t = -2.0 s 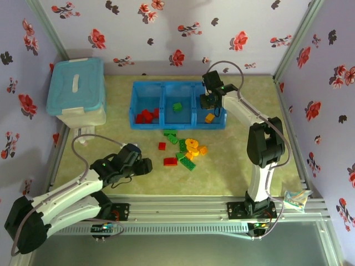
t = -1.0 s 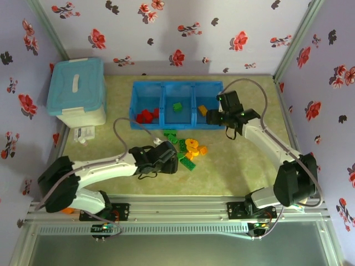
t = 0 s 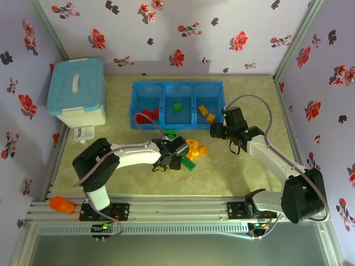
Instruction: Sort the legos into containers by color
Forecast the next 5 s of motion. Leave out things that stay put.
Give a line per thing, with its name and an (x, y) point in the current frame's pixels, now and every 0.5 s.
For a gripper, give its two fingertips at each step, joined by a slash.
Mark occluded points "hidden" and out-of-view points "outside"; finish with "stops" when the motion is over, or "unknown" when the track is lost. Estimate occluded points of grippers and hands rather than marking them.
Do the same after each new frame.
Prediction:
small orange brick: (203, 150) (203, 150) (203, 150) (203, 150) (203, 150) hidden hidden hidden hidden hidden (202, 119)
robot's left gripper: (162, 162)/(176, 164) (157, 150)/(168, 149) (133, 122)/(145, 119) (130, 106)/(146, 101) (130, 103)/(148, 99) (129, 126)/(146, 123) (126, 133)/(143, 130) (125, 140)/(142, 137) (130, 158)/(146, 155) (140, 163)/(156, 163) (143, 162)/(159, 162)
robot's right gripper: (214, 129)/(227, 129) (215, 132)/(228, 133) (213, 140)/(225, 141) (207, 144)/(219, 143) (205, 144)/(217, 143) (201, 151)/(213, 149) (201, 152)/(212, 150) (204, 149)/(209, 148) (211, 125)/(216, 124) (209, 111)/(220, 110) (201, 130)/(214, 127)

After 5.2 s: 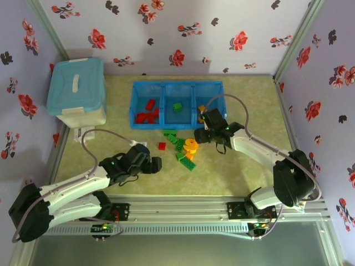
small green brick: (180, 156) (180, 156) (180, 156) (179, 157) (178, 157) (178, 157) (178, 157) (177, 158) (176, 159) stops
robot's right gripper: (199, 135)/(211, 132) (189, 149)/(198, 146) (186, 155)/(193, 152) (185, 155)/(192, 153) (187, 158)/(193, 156) (191, 155)/(195, 154) (184, 150)/(192, 147) (182, 152)/(190, 149) (182, 154)/(189, 151) (181, 156)/(188, 153) (183, 155)/(187, 153)

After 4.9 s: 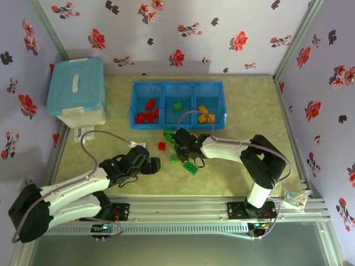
robot's left gripper: (142, 162)/(157, 162) (142, 162)/(157, 162) (143, 163)/(159, 163) (147, 163)/(163, 164) (175, 170)/(191, 172) (186, 172)/(203, 172) (186, 169)/(199, 169) (186, 168)/(194, 169) (184, 164)/(190, 165) (177, 130)/(183, 130) (169, 105)/(177, 105)
robot's right gripper: (183, 155)/(187, 153) (192, 135)/(196, 134) (209, 111)/(213, 111) (204, 111)/(217, 111) (212, 121)/(227, 122) (216, 127)/(232, 129) (218, 128)/(233, 130) (218, 130)/(234, 132) (219, 132)/(234, 134) (220, 141)/(235, 144) (219, 144)/(233, 146)

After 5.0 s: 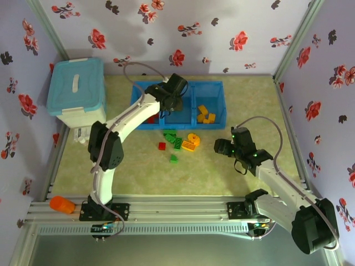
small green brick: (174, 159) (174, 159) (174, 159) hidden hidden hidden hidden (181, 117) (177, 119) stops
robot's left gripper: (169, 105)/(177, 105) (160, 105)/(177, 106) (140, 134)/(156, 135) (129, 147)/(145, 146) (127, 151)/(142, 150) (127, 151)/(142, 150) (129, 153)/(143, 152) (132, 156)/(147, 156) (139, 155)/(155, 155) (151, 146)/(165, 145) (156, 146)/(165, 146)
robot's right gripper: (219, 144)/(233, 146) (208, 144)/(222, 144) (186, 152)/(198, 148) (168, 158)/(179, 154) (169, 161)/(179, 158) (171, 157)/(176, 155) (174, 125)/(179, 123) (176, 111)/(189, 107) (186, 122)/(200, 119) (201, 136)/(215, 135) (207, 142)/(221, 142)

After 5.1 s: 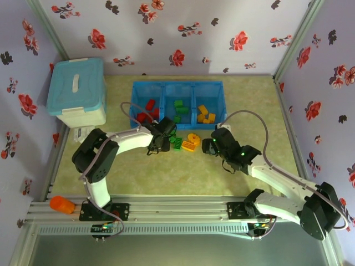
rounded orange piece: (194, 139) (194, 139) (194, 139) (194, 140) (194, 140) (194, 140) (195, 141) hidden hidden (212, 108) (212, 108)
robot's left gripper: (157, 146)/(164, 146) (146, 128)/(153, 127) (133, 110)/(149, 107) (129, 121)/(146, 118) (128, 140)/(144, 138) (126, 147)/(141, 144) (126, 148)/(140, 146) (132, 153)/(146, 152) (136, 159)/(151, 159) (140, 158)/(155, 158) (144, 156)/(158, 155)
robot's right gripper: (207, 142)/(221, 143) (209, 146)/(222, 147) (210, 149)/(222, 150) (202, 147)/(217, 147) (189, 138)/(203, 136) (188, 138)/(200, 136) (196, 141)/(203, 140) (212, 121)/(220, 121) (205, 106)/(219, 106) (207, 118)/(221, 117) (191, 136)/(204, 133)

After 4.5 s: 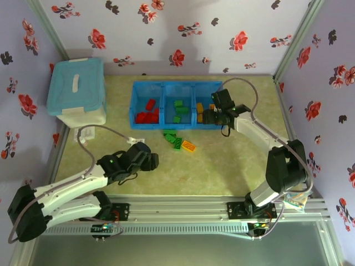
long orange brick: (189, 146) (189, 146) (189, 146) hidden hidden hidden (209, 116) hidden (211, 117) stops
robot's left gripper: (140, 158)/(155, 158) (144, 156)/(158, 155) (143, 155)/(158, 154) (142, 155)/(157, 155) (133, 152)/(147, 150) (132, 154)/(147, 152) (137, 155)/(152, 154) (156, 151)/(170, 151) (168, 147)/(181, 148) (177, 146)/(182, 147) (177, 137)/(182, 138)
robot's right gripper: (207, 118)/(221, 118) (191, 136)/(204, 133) (184, 148)/(195, 144) (186, 148)/(191, 146) (197, 132)/(202, 130) (212, 107)/(220, 106) (209, 114)/(222, 113) (214, 125)/(227, 126) (216, 129)/(228, 130) (218, 132)/(229, 133) (220, 134)/(230, 135)

